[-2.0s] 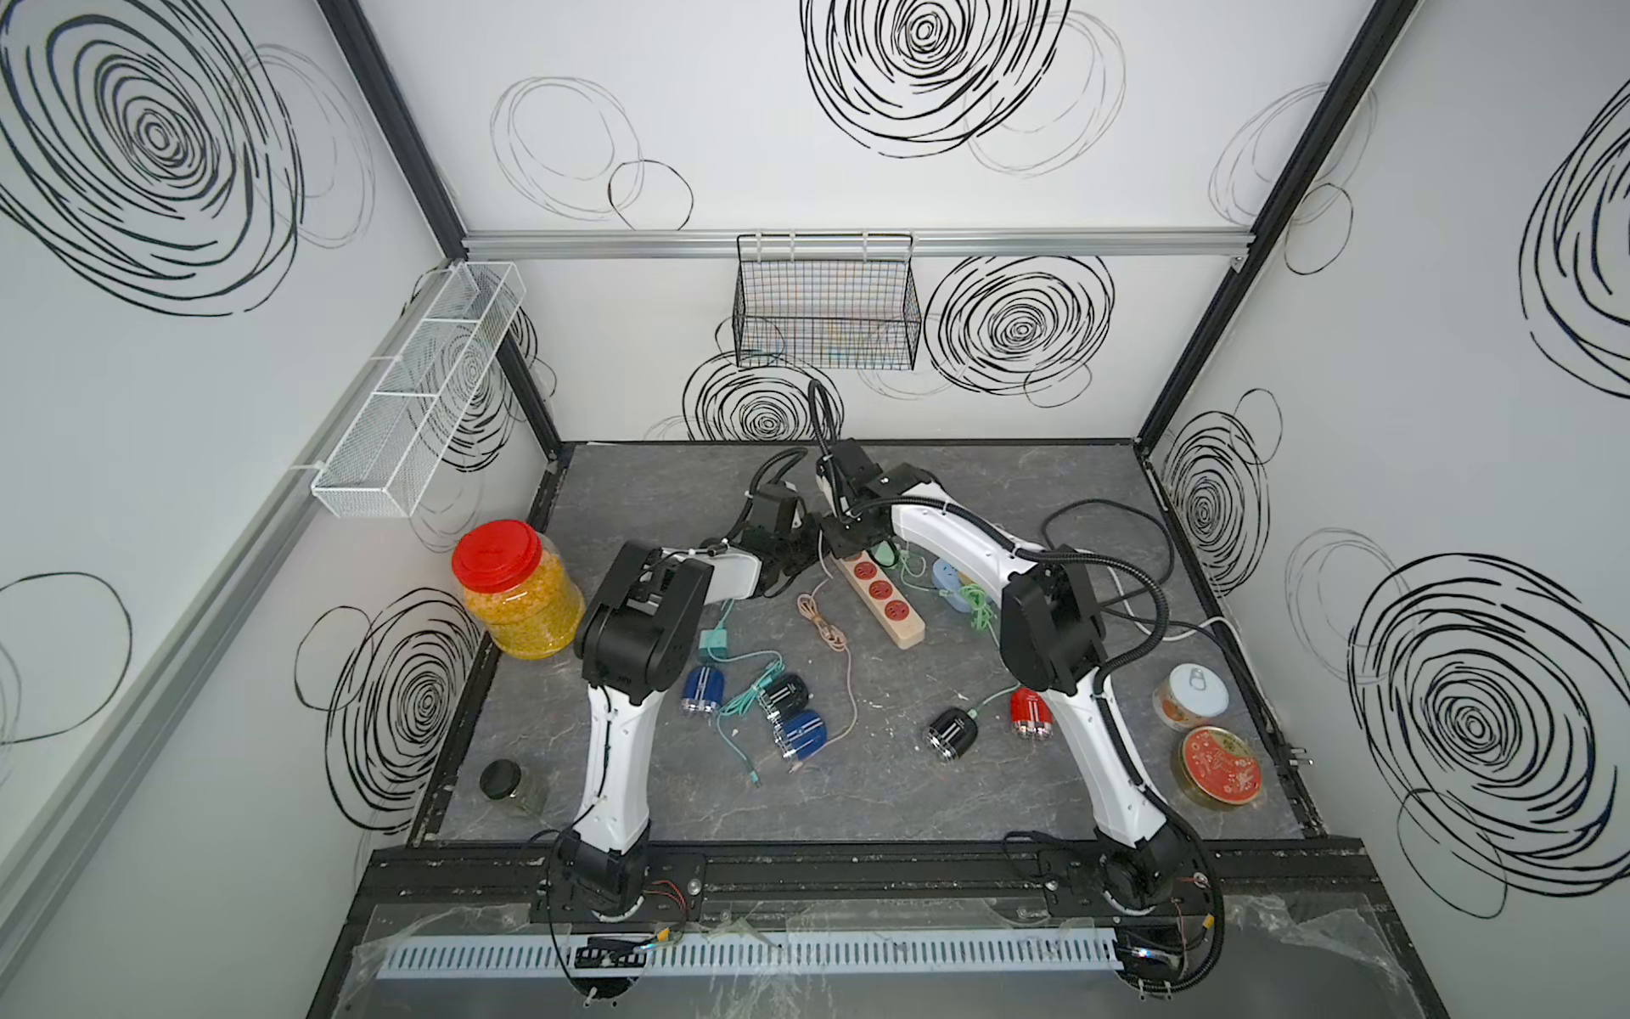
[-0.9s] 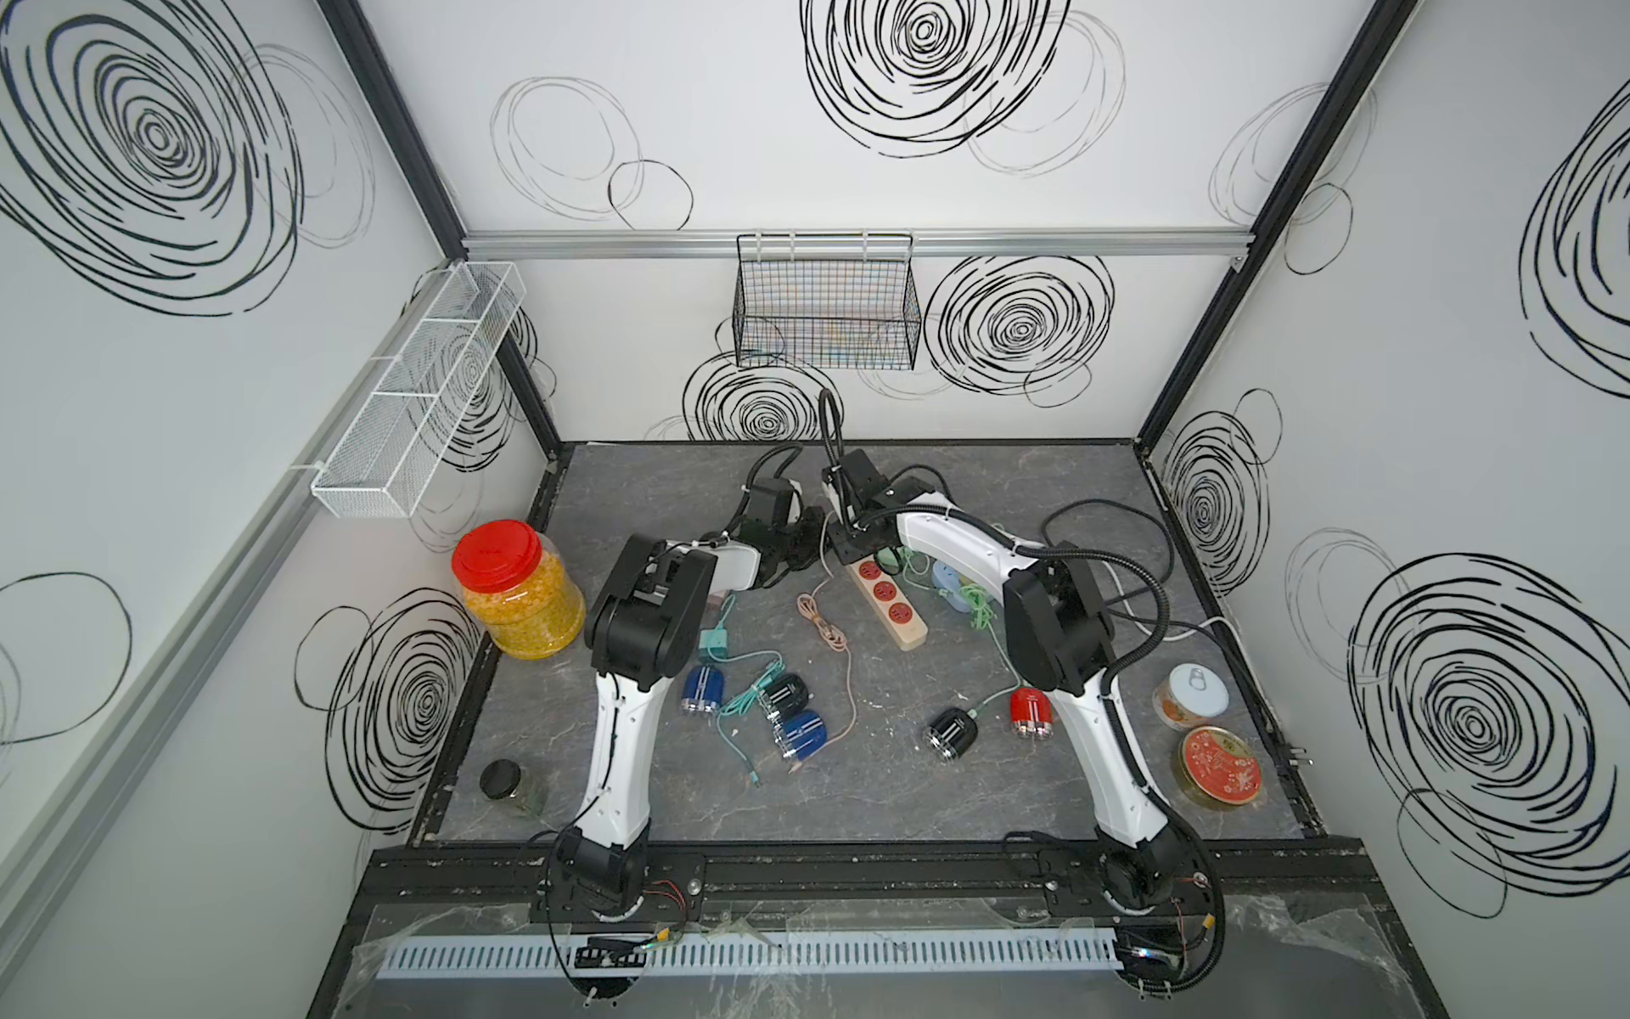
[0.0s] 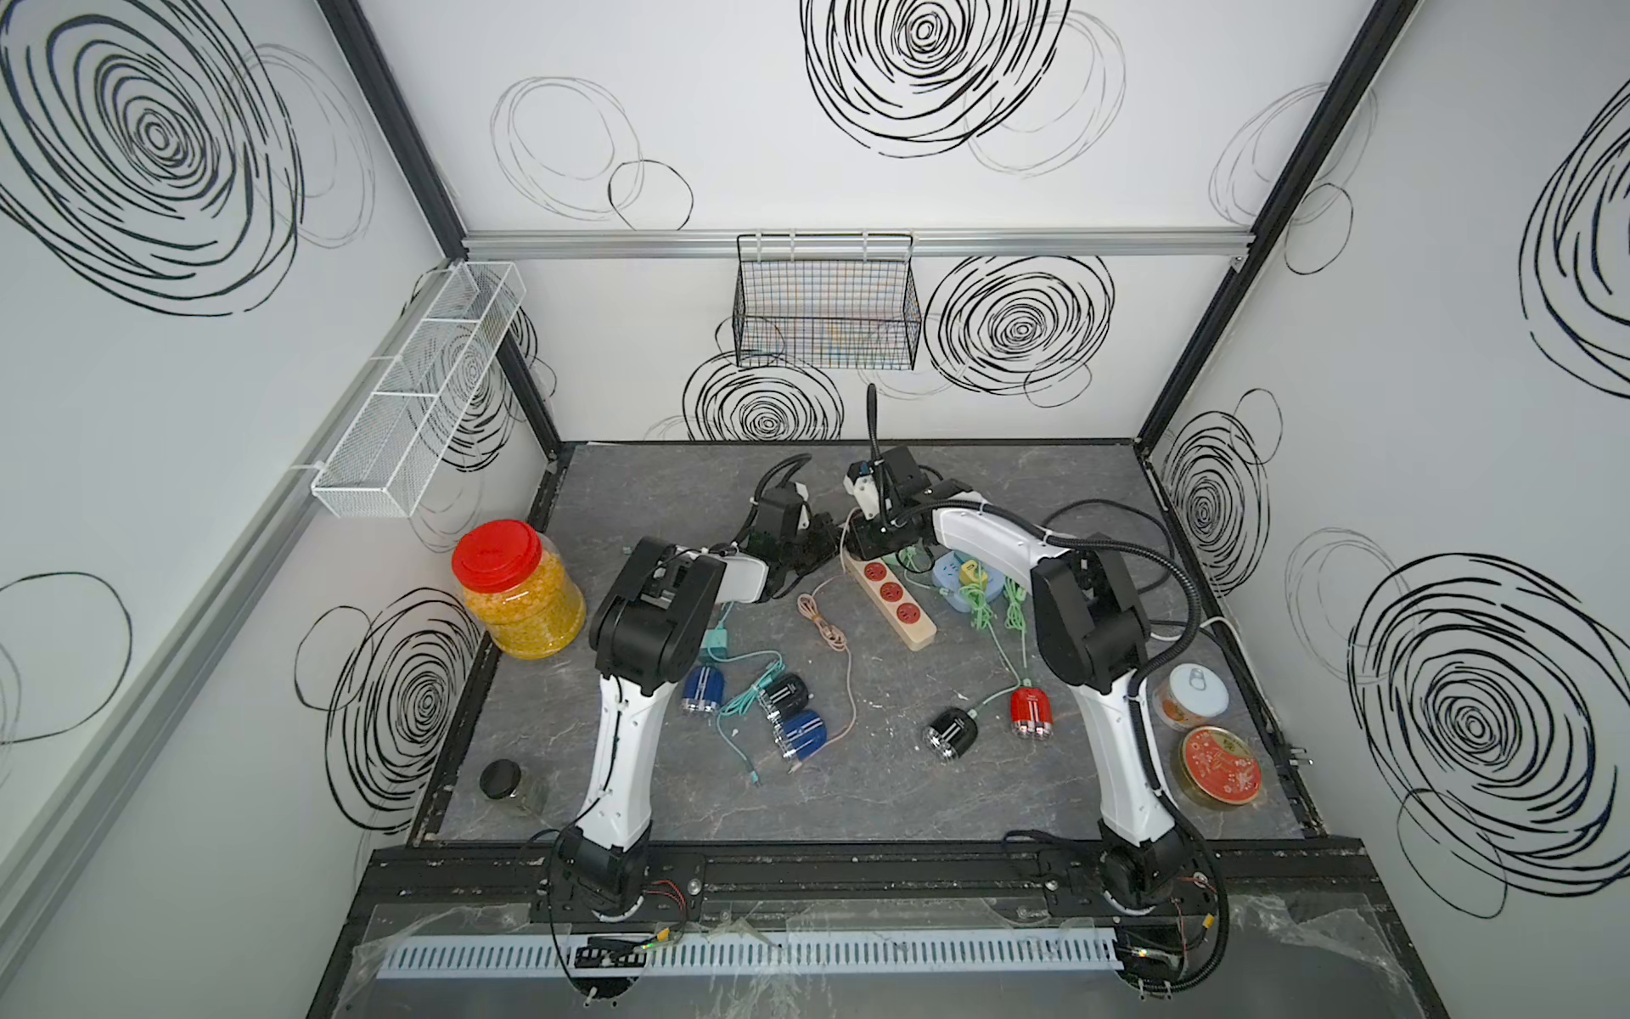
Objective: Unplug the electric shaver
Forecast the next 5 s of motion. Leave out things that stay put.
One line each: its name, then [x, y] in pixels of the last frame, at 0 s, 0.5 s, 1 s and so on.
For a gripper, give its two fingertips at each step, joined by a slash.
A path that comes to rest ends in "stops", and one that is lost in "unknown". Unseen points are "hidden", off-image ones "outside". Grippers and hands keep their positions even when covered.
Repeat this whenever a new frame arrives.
pink charger plug: hidden hidden hidden hidden hidden hidden hidden hidden hidden [812, 563] [782, 543]
robot's left gripper: [850, 543]/[851, 542] [850, 544]/[851, 544] [854, 544]/[855, 544] [859, 546]/[860, 546] [851, 563]/[854, 560] [772, 546]/[780, 537] [751, 569]/[778, 546] [746, 579]/[780, 554] stops
robot's right gripper: [850, 544]/[862, 541] [850, 547]/[862, 540] [854, 544]/[866, 539] [849, 491]/[862, 487] [848, 495]/[862, 490] [817, 526]/[829, 522] [779, 549]/[789, 547] [776, 558]/[787, 558] [778, 558]/[801, 558] [805, 556]/[833, 554] [764, 559]/[786, 553]

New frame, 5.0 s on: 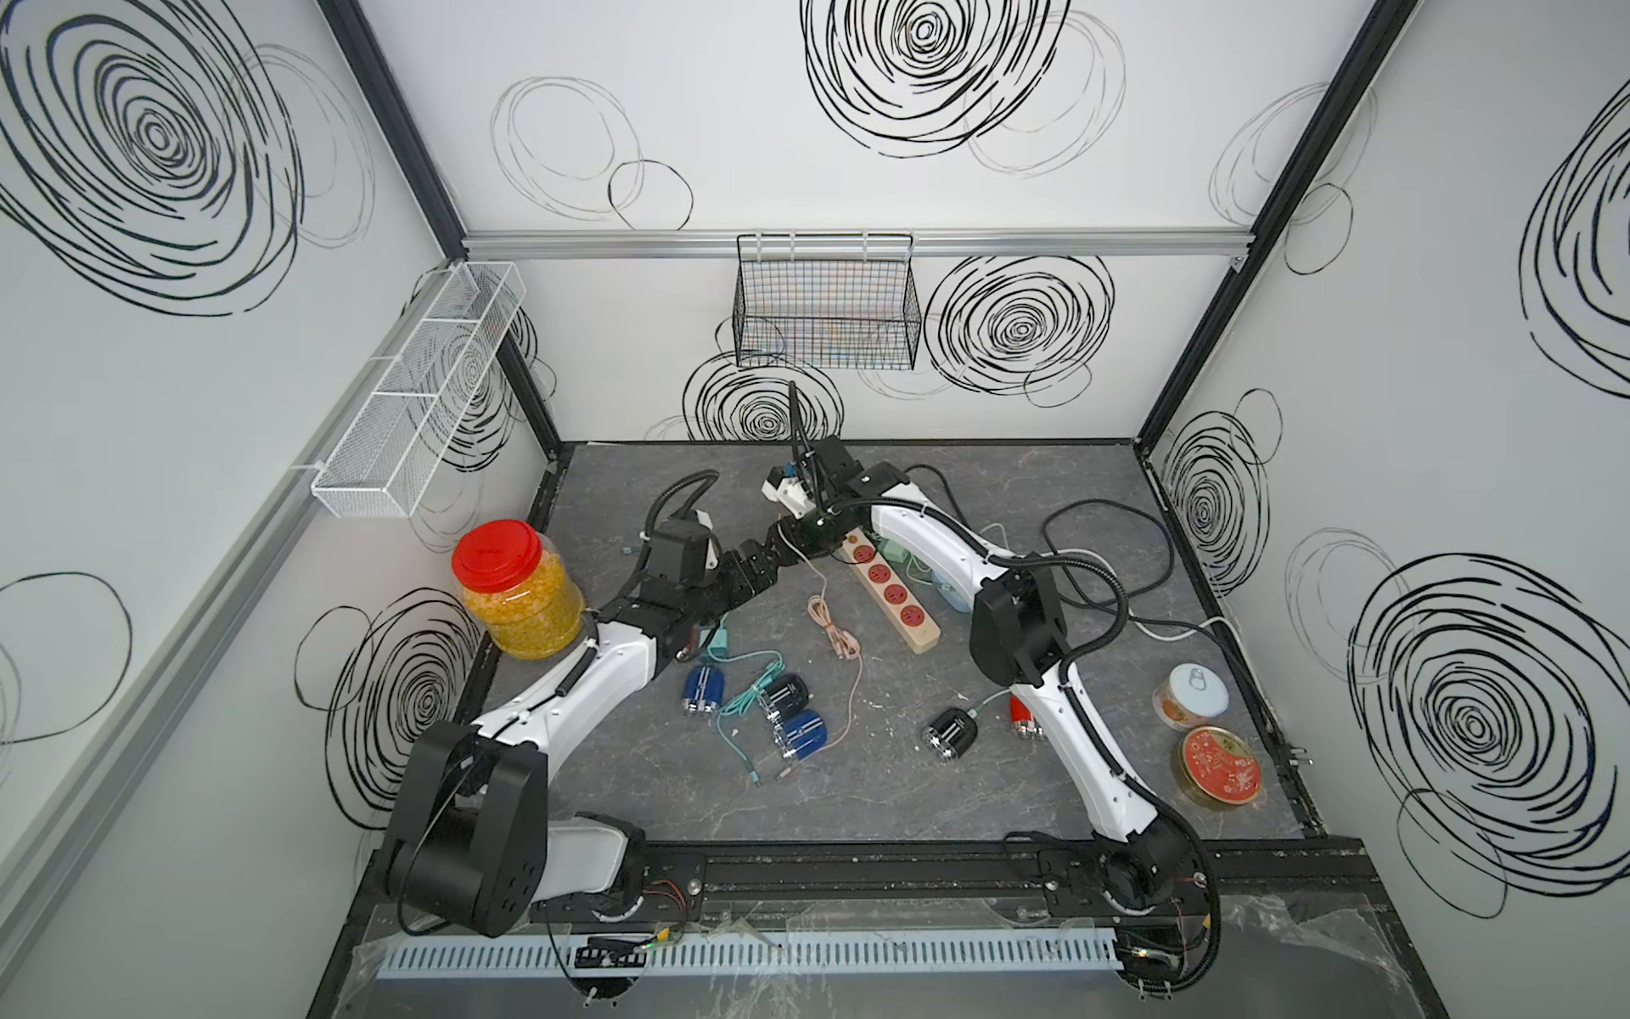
pink charger plug: [782, 543] [790, 550] [792, 563] [788, 565] [782, 575] [772, 579] hidden hidden [772, 578] stops
robot's left gripper: [736, 587]/[778, 558] [736, 592]/[779, 565] [736, 593]/[780, 565] [738, 582]/[782, 556] [734, 589]/[779, 563] [738, 585]/[782, 559] [759, 576]/[801, 559] [822, 601]/[873, 606] [878, 645]/[934, 670] [919, 682]/[974, 727] [934, 708]/[979, 759]
robot's right gripper: [764, 559]/[786, 553] [798, 569]/[818, 562] [825, 591]/[844, 578] [821, 583]/[858, 553] [856, 588]/[888, 544] [885, 537]/[924, 506] [880, 499]/[933, 484] [961, 580]/[1009, 580] [1007, 645]/[1051, 657] [1063, 652]/[1096, 679] [1059, 653]/[1091, 681]

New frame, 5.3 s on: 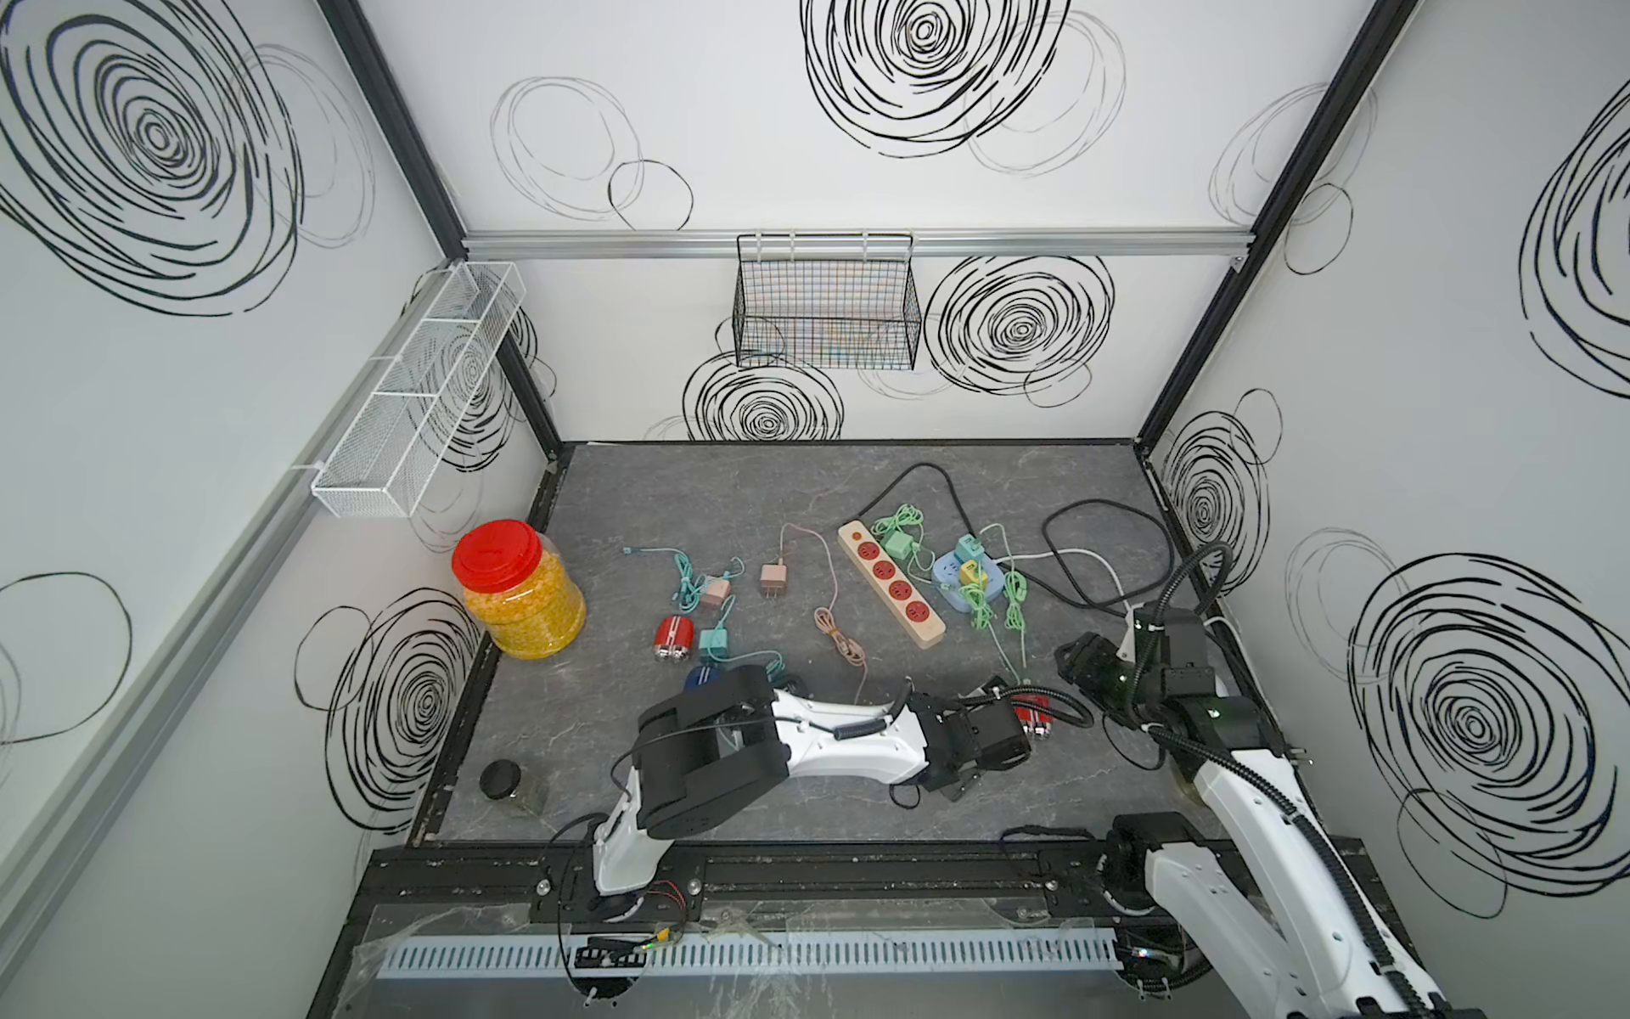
robot's left gripper: [923, 718]/[960, 760] [932, 722]/[960, 752] [871, 712]/[903, 735] [865, 719]/[897, 741] [866, 717]/[900, 739] [863, 720]/[896, 743] [875, 722]/[908, 745] [886, 742]/[918, 768] [848, 734]/[881, 757] [845, 724]/[893, 757] [856, 627]/[905, 643]
robot's right gripper: [1056, 653]/[1085, 678] [1048, 657]/[1074, 680] [985, 672]/[1007, 688] [911, 672]/[933, 687] [899, 681]/[919, 693] [904, 678]/[909, 682] [917, 676]/[919, 677] [901, 651]/[901, 651] [930, 684]/[932, 684] [931, 687]/[961, 699] [981, 619]/[1021, 634]

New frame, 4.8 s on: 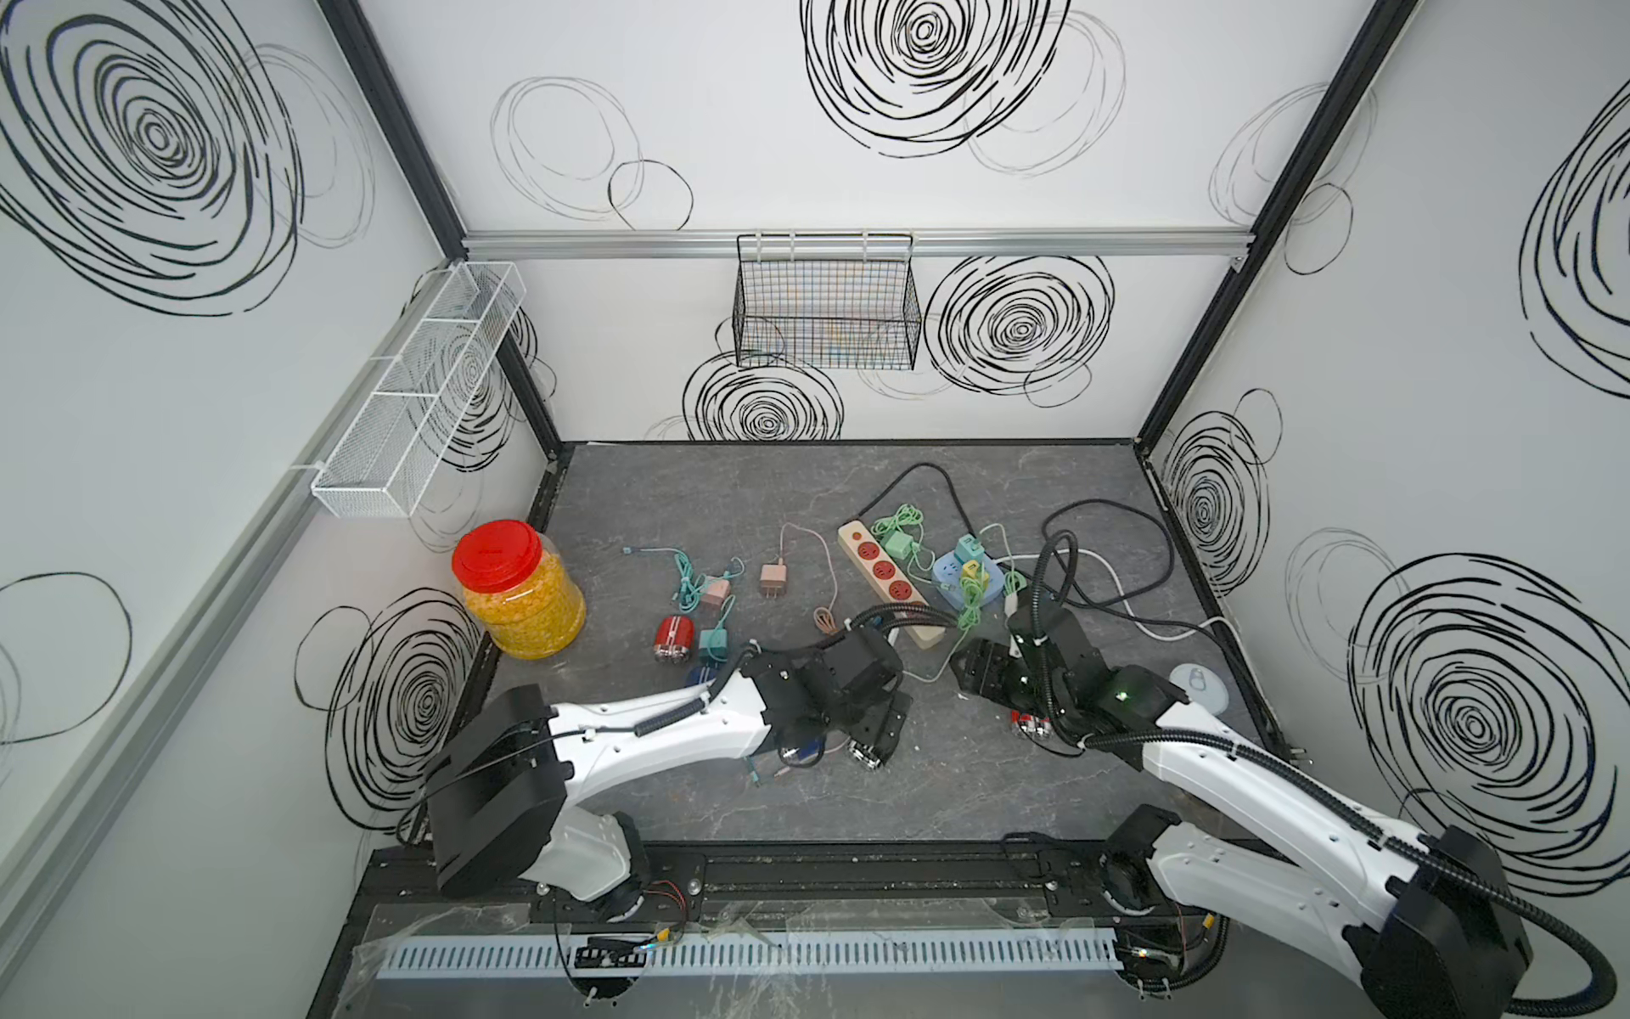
robot's left gripper: [844, 680]/[901, 709] [901, 550]/[919, 554] [934, 550]/[938, 551] [937, 562]/[938, 562] stops
robot's right gripper: [952, 661]/[989, 675] [980, 576]/[1022, 590] [959, 566]/[1005, 573] [962, 578]/[1000, 583] [956, 554]/[996, 556] [958, 567]/[991, 568] [963, 574]/[984, 572] [962, 575]/[979, 573] [952, 576]/[968, 572] stops

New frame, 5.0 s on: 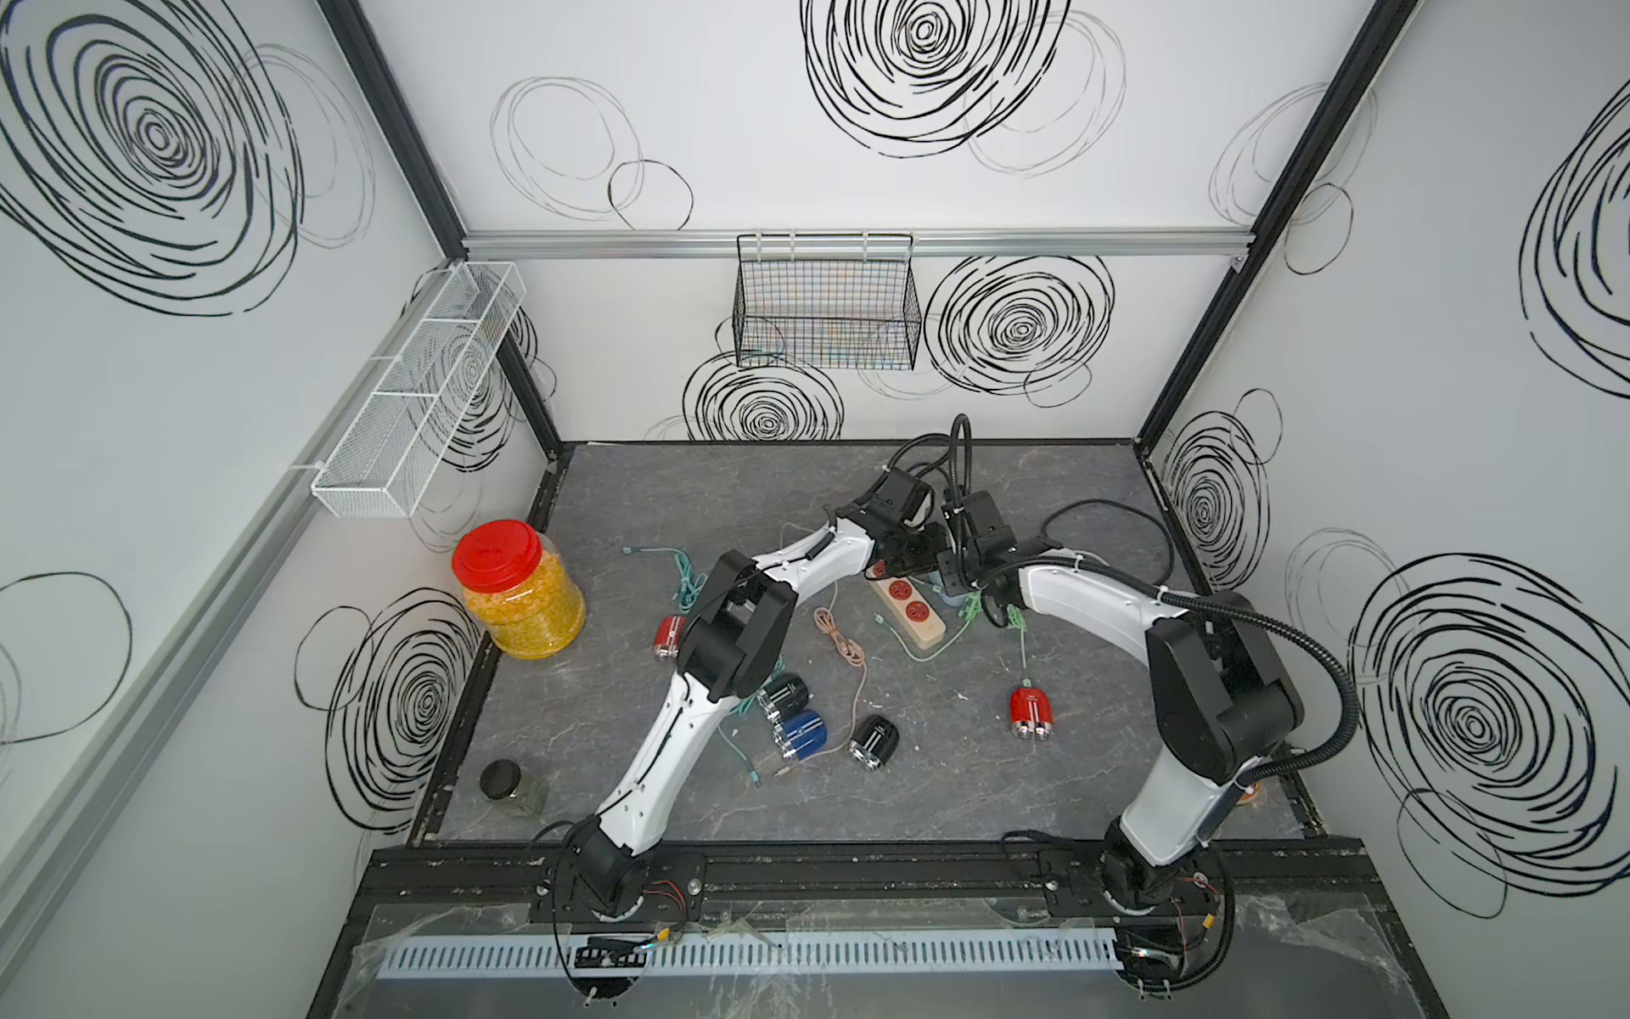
green bundled cable: [968, 611] [964, 613] [958, 643] [952, 684] [959, 700] [968, 697] [975, 695] [969, 693] [962, 693] [960, 693] hidden
robot's left gripper: [946, 567]/[947, 567] [951, 567]/[952, 567] [950, 545]/[951, 545] [956, 534]/[957, 533] [954, 557]/[956, 557] [952, 542]/[954, 541] [950, 541]/[954, 540] [940, 549]/[945, 549] [925, 536]/[951, 535] [968, 585]/[1017, 595] [1022, 695]/[1066, 705]
robot's right gripper: [953, 565]/[968, 560] [952, 543]/[968, 541] [940, 646]/[955, 647] [920, 677]/[932, 681] [935, 671]/[963, 681] [956, 672]/[993, 685] [968, 658]/[1018, 670] [907, 674]/[955, 674] [919, 638]/[967, 641] [1046, 623]/[1108, 657] [1109, 640]/[1147, 694]

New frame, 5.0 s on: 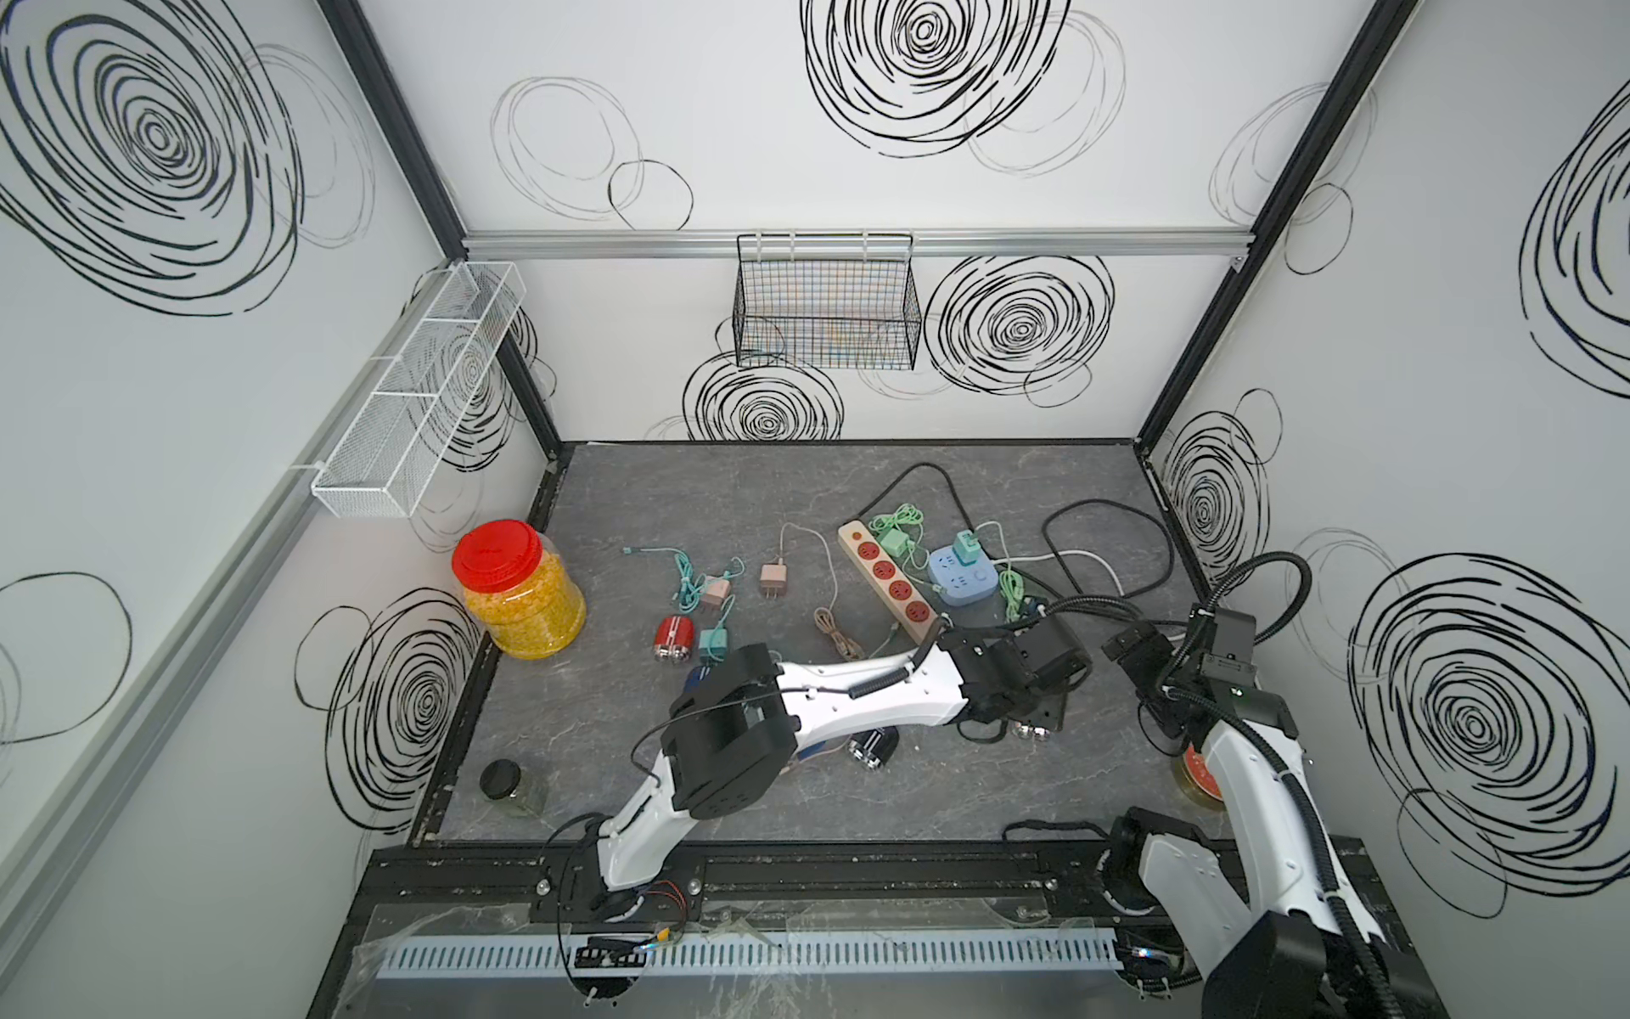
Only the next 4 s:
robot's left gripper: [1019, 691]/[1061, 701] [1034, 705]/[1083, 714] [1012, 700]/[1074, 710] [1008, 702]/[1049, 710] [976, 701]/[1015, 719] [967, 714]/[1004, 733] [973, 724]/[1011, 741] stops
robot's right gripper: [1108, 640]/[1148, 694] [1093, 629]/[1124, 678] [1090, 626]/[1120, 673] [1072, 634]/[1098, 671] [1029, 665]/[1059, 699] [1015, 669]/[1040, 699] [995, 675]/[1015, 698] [998, 683]/[999, 685] [998, 679]/[999, 681]

